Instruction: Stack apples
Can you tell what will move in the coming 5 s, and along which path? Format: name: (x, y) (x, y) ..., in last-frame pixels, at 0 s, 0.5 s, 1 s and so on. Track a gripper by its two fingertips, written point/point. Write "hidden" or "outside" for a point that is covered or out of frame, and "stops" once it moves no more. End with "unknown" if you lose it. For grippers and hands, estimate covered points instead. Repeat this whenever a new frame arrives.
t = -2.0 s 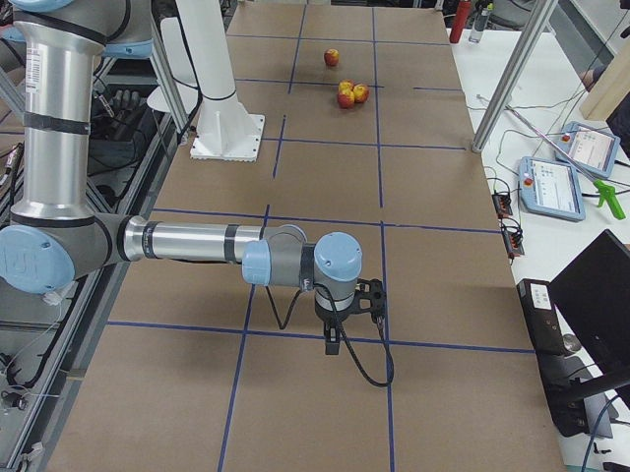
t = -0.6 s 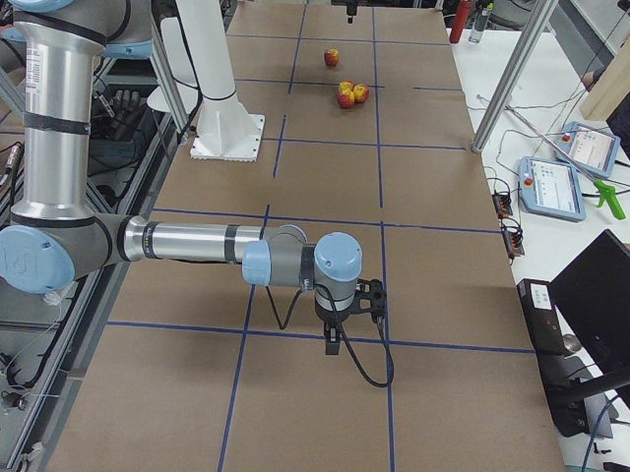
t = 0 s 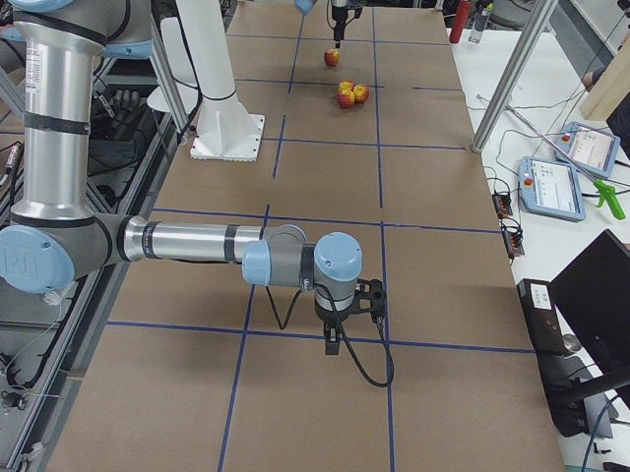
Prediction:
red-yellow apple: (332, 57) (332, 57) (332, 57) (331, 56) (331, 55) (339, 63) (344, 72) (347, 81) stops
robot's left gripper: (342, 46)/(339, 54) (338, 51)/(334, 59) (336, 55)/(332, 64) (335, 62)/(331, 69) (335, 64)/(331, 70) (339, 64)/(338, 69) (347, 82)/(348, 88) (349, 87)/(350, 93) stops

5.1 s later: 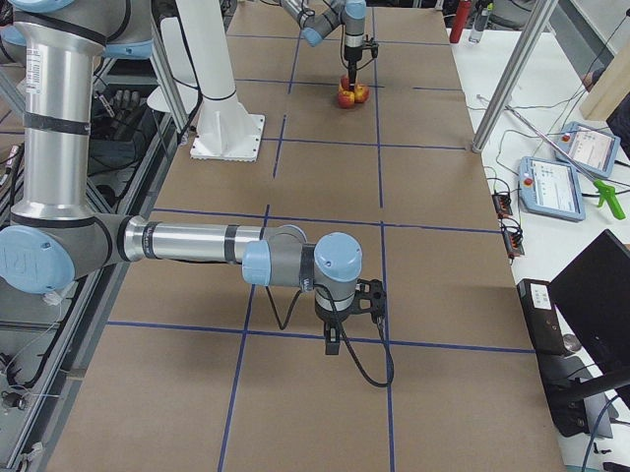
robot's left gripper: (352, 88)/(352, 95) (352, 86)/(353, 95) (356, 79)/(357, 88) (362, 55)/(363, 64) (365, 16)/(360, 26) outside/(356, 6) stops

